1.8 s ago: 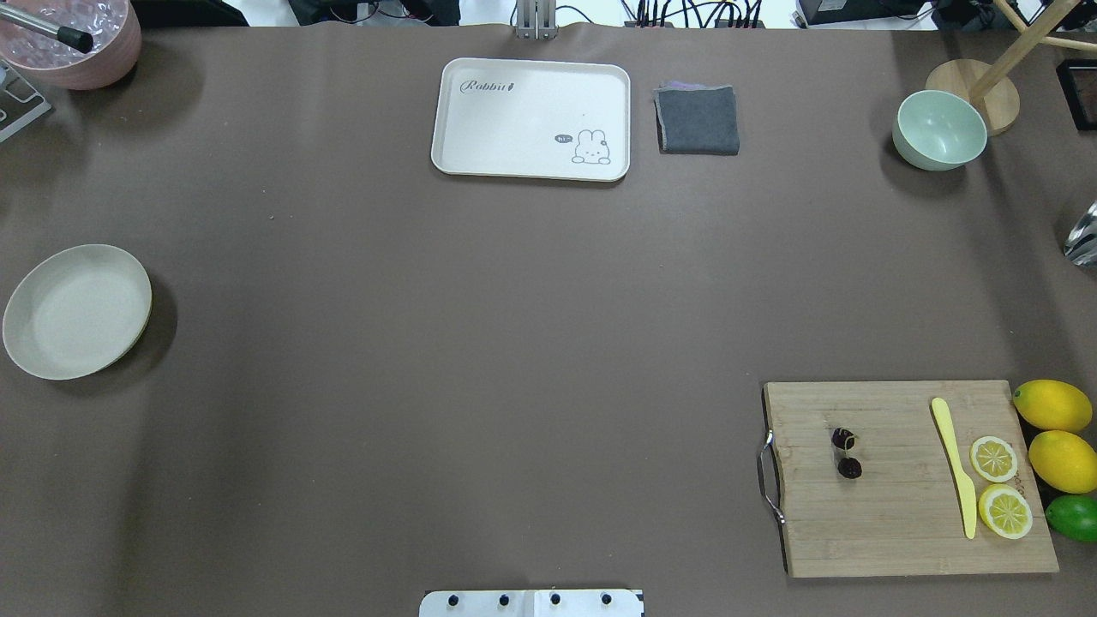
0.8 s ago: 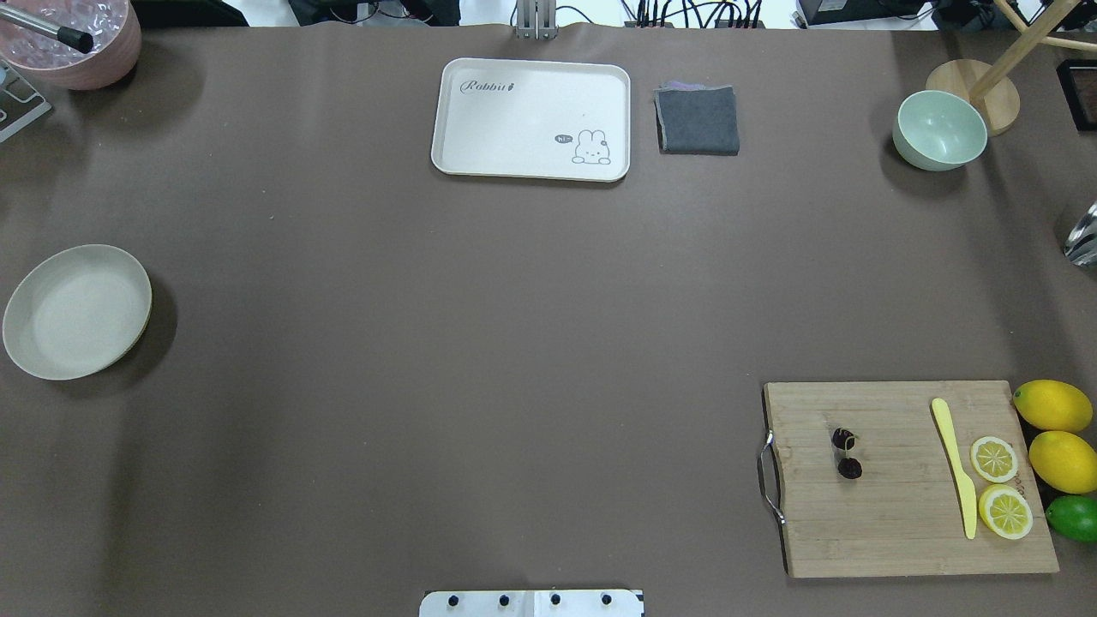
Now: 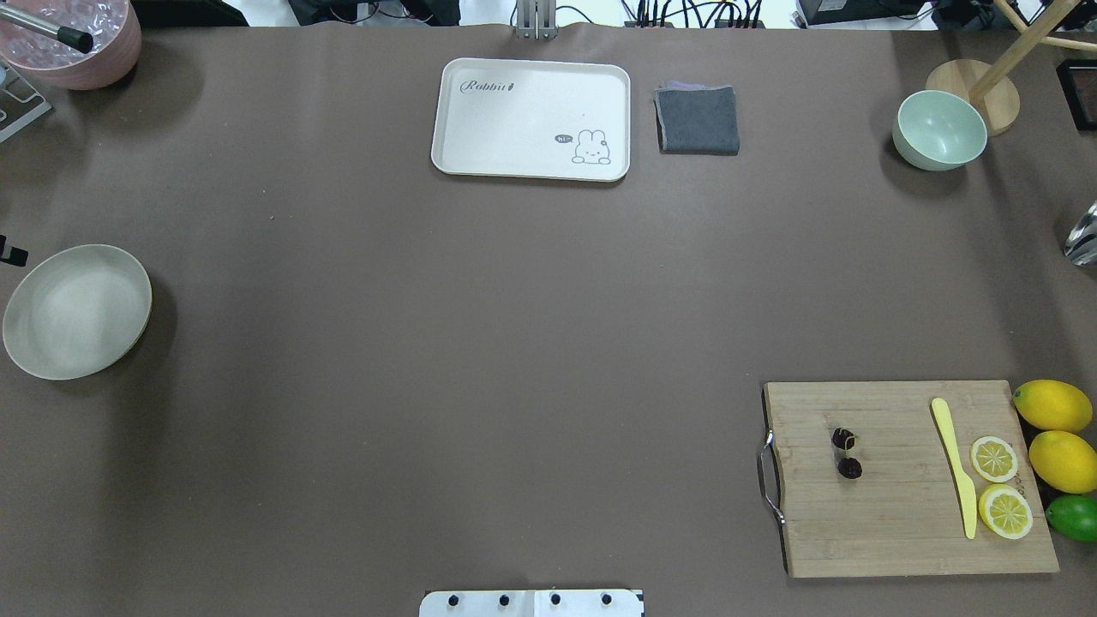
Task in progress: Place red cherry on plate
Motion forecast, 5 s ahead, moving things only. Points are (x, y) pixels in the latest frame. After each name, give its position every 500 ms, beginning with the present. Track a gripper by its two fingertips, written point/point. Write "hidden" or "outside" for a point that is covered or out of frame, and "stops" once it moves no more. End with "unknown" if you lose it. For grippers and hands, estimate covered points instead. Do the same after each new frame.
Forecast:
round cream plate: (77, 312) (77, 312) (77, 312) (82, 314) (90, 321) (114, 296) (182, 231) (338, 236) (441, 263) (495, 287) (506, 299)
robot's left gripper: outside/(14, 266) outside/(28, 290) (7, 304)/(46, 308) (28, 315)/(34, 316) (29, 332)/(33, 332) (59, 287)/(61, 286) (159, 239)/(161, 237) (280, 258)/(283, 257) (384, 282)/(387, 281) (430, 310)/(433, 309) (440, 321)/(443, 320)

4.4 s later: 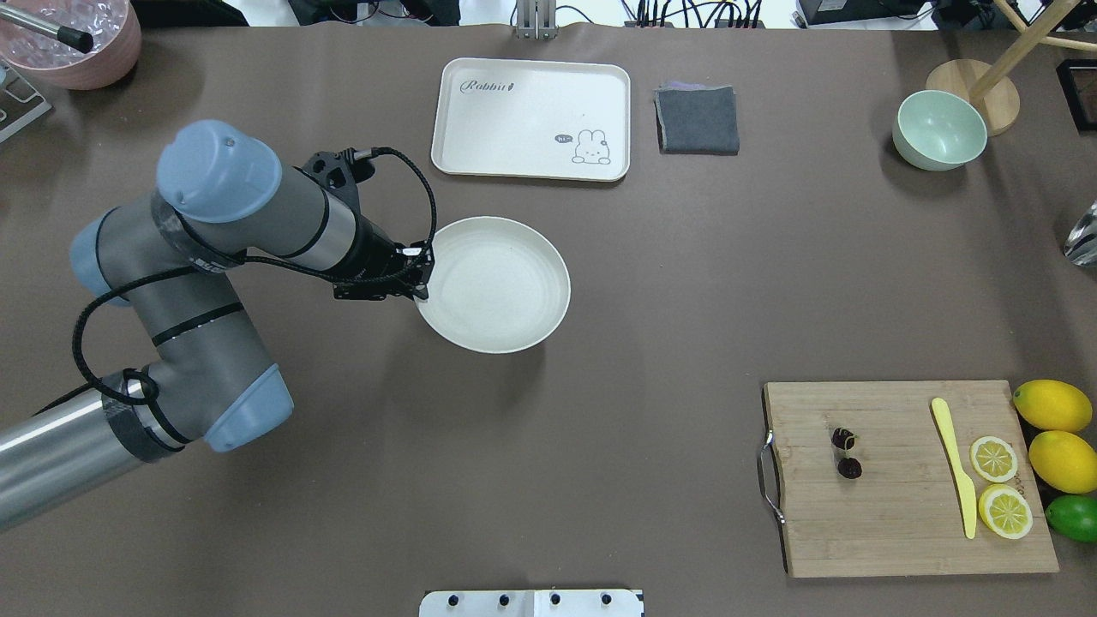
round cream plate: (492, 284) (503, 296) (515, 307) stops
robot's left gripper: (423, 306)/(426, 304) (438, 319)/(441, 319) (445, 324)/(448, 323) (431, 326)/(463, 317) (314, 291)/(370, 273) (76, 240)/(132, 229) outside/(2, 218) outside outside outside outside
robot's right gripper: outside outside outside outside outside outside (1056, 182)/outside (1056, 279)/outside (994, 331)/(1083, 325) (865, 359)/(943, 360) (813, 401)/(886, 400)

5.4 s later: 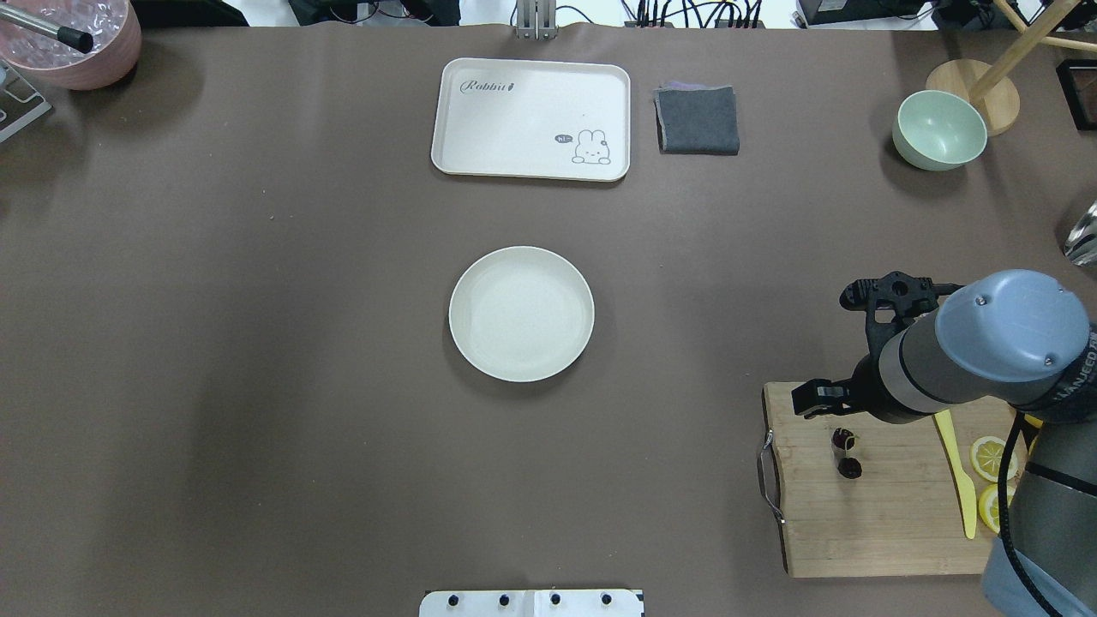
pair of dark red cherries: (847, 454) (847, 454) (847, 454) (847, 454) (833, 453) (844, 413) (816, 352) (705, 293) (600, 298) (534, 310) (526, 323)
robot's left gripper: outside outside outside outside outside outside/(2, 211) outside/(5, 207) outside/(5, 207) outside/(4, 206) outside/(0, 192) outside
robot's right gripper: (808, 414)/(879, 411) (820, 427)/(888, 421) (817, 426)/(879, 422) (820, 427)/(861, 425) (836, 428)/(837, 428) (863, 397)/(865, 397) (842, 316)/(843, 316) (716, 259)/(718, 259) (604, 268)/(605, 268) (546, 285)/(548, 286) (536, 301)/(538, 301)

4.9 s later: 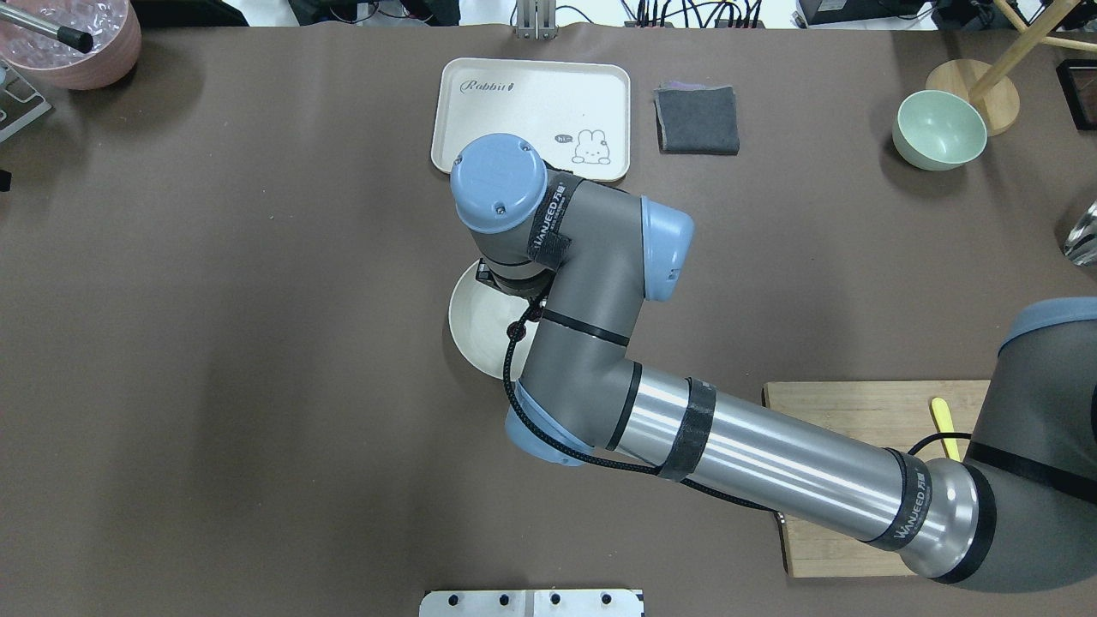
robot's right gripper: (538, 299)/(539, 299) (534, 305)/(535, 305) (534, 304)/(535, 304) (513, 301)/(552, 308) (541, 301)/(611, 312) (681, 246)/(760, 254) (795, 192)/(875, 184) (1025, 150)/outside outside outside outside

